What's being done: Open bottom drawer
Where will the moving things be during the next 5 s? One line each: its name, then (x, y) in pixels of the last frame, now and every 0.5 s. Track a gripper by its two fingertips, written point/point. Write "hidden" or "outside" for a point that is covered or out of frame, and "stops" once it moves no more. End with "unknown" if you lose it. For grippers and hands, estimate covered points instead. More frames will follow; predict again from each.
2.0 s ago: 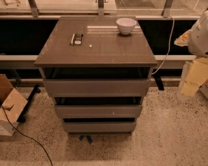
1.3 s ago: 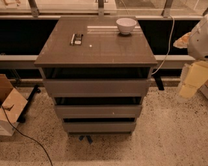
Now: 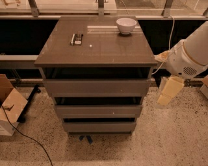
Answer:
robot gripper with yellow fingers: (154, 58)/(159, 107) (143, 72)/(148, 117) (137, 87)/(140, 127) (136, 87)/(139, 127) (135, 89)/(135, 128) (136, 95)/(133, 132) (138, 101)/(133, 135) (136, 102)/(132, 136) (133, 108)/(128, 140) (130, 112)/(125, 141) (129, 115)/(123, 142)

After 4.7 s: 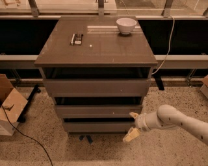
robot gripper with yellow fingers: (129, 113)/(124, 141) (128, 116)/(123, 142) (127, 117)/(121, 143) (126, 118)/(119, 143) (126, 120)/(118, 144) (125, 121)/(118, 145) (124, 121)/(117, 145) (124, 122)/(117, 146) (124, 122)/(117, 146) (124, 121)/(117, 145) (124, 120)/(117, 144)

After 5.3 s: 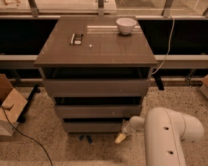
gray bottom drawer: (99, 125) (99, 126) (99, 126) (99, 127) (99, 129) (99, 130) (99, 133) (99, 133) (99, 133) (99, 135) (98, 137)
robot gripper with yellow fingers: (123, 120)/(116, 143) (123, 120)/(116, 140) (122, 120)/(116, 138) (121, 122)/(116, 137) (121, 124)/(116, 141) (121, 127)/(116, 144) (123, 129)/(117, 153) (123, 129)/(118, 153) (123, 131)/(120, 154) (123, 136)/(120, 151) (123, 141)/(121, 153)

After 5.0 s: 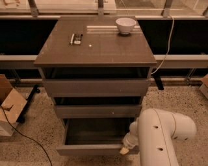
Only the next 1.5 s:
robot gripper with yellow fingers: (123, 141)/(121, 153) (123, 141)/(121, 153) (123, 143)/(121, 157) (123, 146)/(121, 162)

